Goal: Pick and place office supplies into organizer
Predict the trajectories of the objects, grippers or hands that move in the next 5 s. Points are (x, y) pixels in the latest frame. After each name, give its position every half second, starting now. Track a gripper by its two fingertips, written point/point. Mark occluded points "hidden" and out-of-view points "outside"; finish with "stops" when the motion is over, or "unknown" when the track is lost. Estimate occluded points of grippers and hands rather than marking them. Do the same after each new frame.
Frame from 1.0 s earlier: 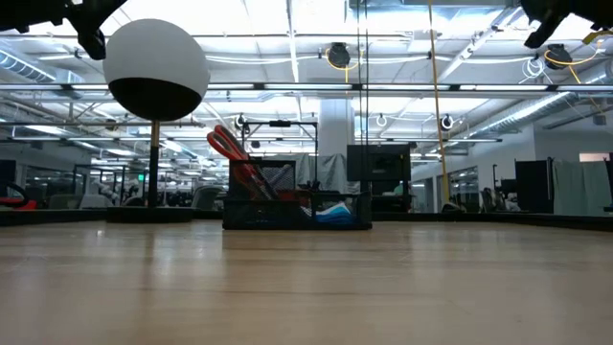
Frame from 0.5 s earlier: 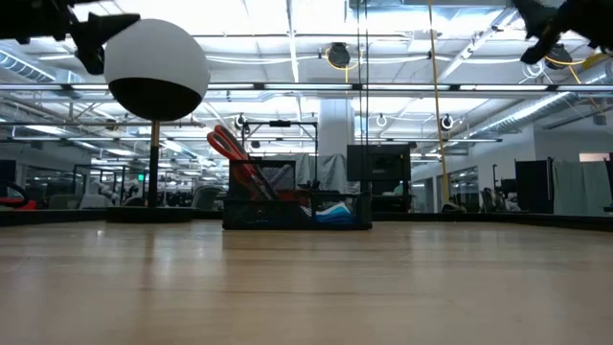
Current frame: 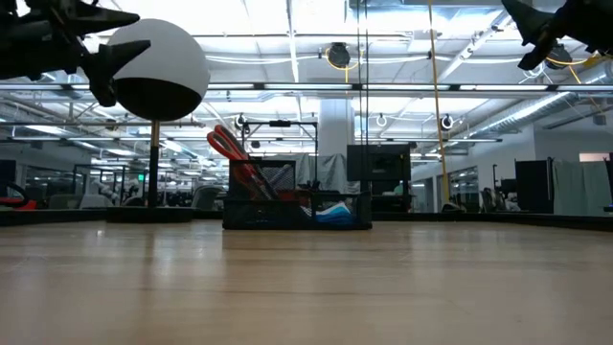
robot's left gripper: (151, 41)/(139, 16) (149, 42)/(136, 15) (148, 48)/(133, 24) (147, 90)/(131, 76) (148, 101)/(133, 86) (149, 97)/(134, 82) stops
robot's right gripper: outside/(500, 8) outside/(491, 19) (475, 45)/(469, 65) (495, 93)/(477, 108) stops

